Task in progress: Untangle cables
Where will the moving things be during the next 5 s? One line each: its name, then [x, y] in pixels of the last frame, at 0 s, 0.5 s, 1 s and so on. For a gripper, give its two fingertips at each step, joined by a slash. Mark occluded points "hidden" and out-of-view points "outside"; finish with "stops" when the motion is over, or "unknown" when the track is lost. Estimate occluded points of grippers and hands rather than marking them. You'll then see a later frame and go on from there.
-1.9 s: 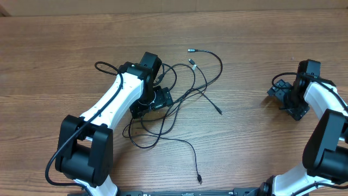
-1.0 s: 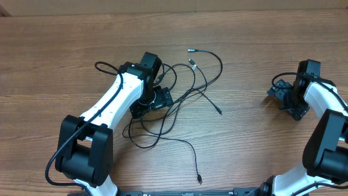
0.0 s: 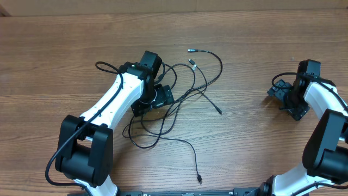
robot's left gripper: [146, 113]/[169, 103] [161, 115]/[167, 113] [164, 124]/[175, 123] [165, 120]/[165, 120] [164, 122]/[164, 122] [162, 125]/[162, 125] [149, 129]/[174, 123] stops

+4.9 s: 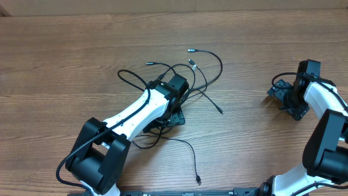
robot's left gripper: [149, 129]/[174, 123] [149, 129]/[174, 123] [149, 129]/[174, 123] [150, 128]/[175, 122] [169, 116]/[170, 116] [155, 129]/[170, 126] [159, 130]/[165, 128] [150, 121]/[166, 116] [138, 129]/[161, 123] [142, 144]/[158, 127] [144, 142]/[156, 127]

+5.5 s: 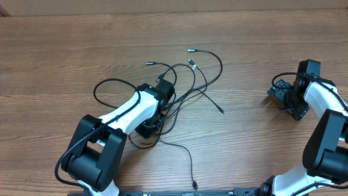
thin black cable with white tag: [171, 122] [174, 105] [179, 77] [172, 72] [154, 101] [137, 101] [83, 83] [84, 90] [93, 100] [96, 101] [96, 101]
black cable with silver plugs: [173, 96] [177, 93] [188, 88] [188, 90] [187, 87] [186, 88] [184, 89] stops
robot's left gripper: [147, 132]/[147, 132] [164, 90]/[164, 90] [182, 47]/[182, 47] [161, 59]/[162, 59] [121, 75]/[121, 75] [88, 61]/[88, 61] [18, 63]/[18, 63] [22, 75]/[23, 74] [52, 97]/[67, 80] [75, 93]/[94, 77] [110, 88]/[130, 78]

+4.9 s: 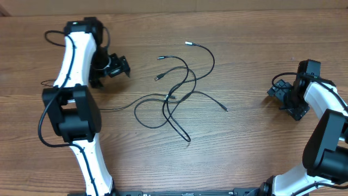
thin black cable with white tag: [96, 101] [96, 101] [96, 101] [97, 100] [95, 92] [85, 78] [76, 80] [71, 91] [71, 94] [72, 96] [67, 98]
black cable with silver plugs: [183, 90] [183, 90] [183, 90] [183, 90] [179, 90] [170, 92] [167, 93] stops
robot's left gripper: [106, 88]/[128, 76] [113, 104]/[131, 90] [120, 116]/[128, 104] [126, 112]/[126, 112] [120, 109]/[120, 109] [84, 54]/[85, 54] [51, 53]/[51, 53] [53, 83]/[53, 83] [59, 105]/[81, 91] [72, 107]/[91, 95] [75, 99]/[76, 98]

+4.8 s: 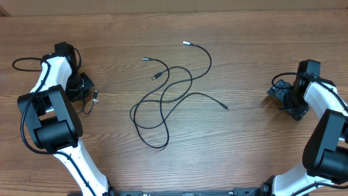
thin black cable with white tag: [72, 98] [59, 99] [57, 102] [55, 102] [55, 102] [57, 104] [61, 106] stops
robot's left gripper: [83, 99]/[84, 98] [54, 109]/[59, 104] [20, 101]/[38, 80] [50, 85]/[50, 85] [82, 101]/[82, 101] [78, 107]/[78, 107] [110, 93]/[112, 91] [135, 107]/[142, 105] [141, 121]/[147, 120] [132, 112]/[139, 110] [133, 114]/[143, 113]

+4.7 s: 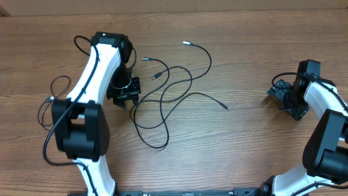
black cable with silver plugs: [167, 93] [167, 93] [167, 93] [169, 91] [170, 81] [165, 86] [163, 91] stops
robot's left gripper: [127, 109]/[136, 107] [134, 126]/[146, 125] [139, 134]/[140, 134] [143, 124]/[144, 124] [144, 94]/[144, 94] [134, 110]/[136, 109] [121, 127]/[122, 127] [125, 120]/[133, 119] [133, 117]/[137, 116] [131, 122]/[137, 121] [130, 123]/[136, 121]

